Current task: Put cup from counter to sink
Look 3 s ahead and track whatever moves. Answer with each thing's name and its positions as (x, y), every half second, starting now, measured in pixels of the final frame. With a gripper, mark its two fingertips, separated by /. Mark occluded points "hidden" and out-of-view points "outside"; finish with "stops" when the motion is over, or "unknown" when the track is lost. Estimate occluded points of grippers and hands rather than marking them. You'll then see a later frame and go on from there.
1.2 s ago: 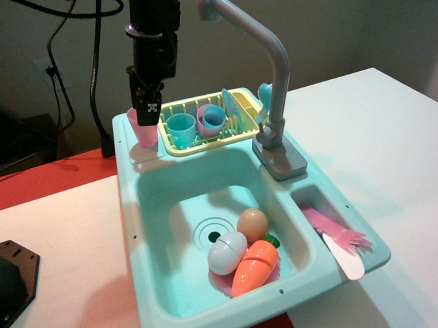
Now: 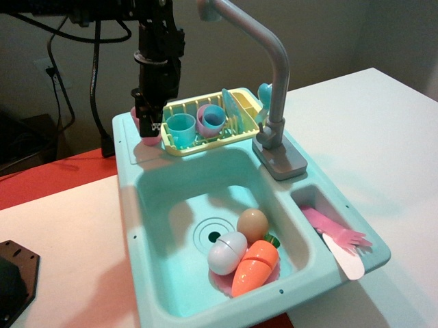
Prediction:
pink plastic cup: (147, 125) (162, 132) (178, 139) (193, 146) (198, 169) (197, 182) (194, 184)
black robot gripper: (149, 137)/(146, 122) (165, 144)/(161, 128) (180, 152)/(176, 135) (196, 159)/(191, 142) (202, 183)/(196, 167) (203, 199)/(195, 178) (198, 192)/(188, 168)

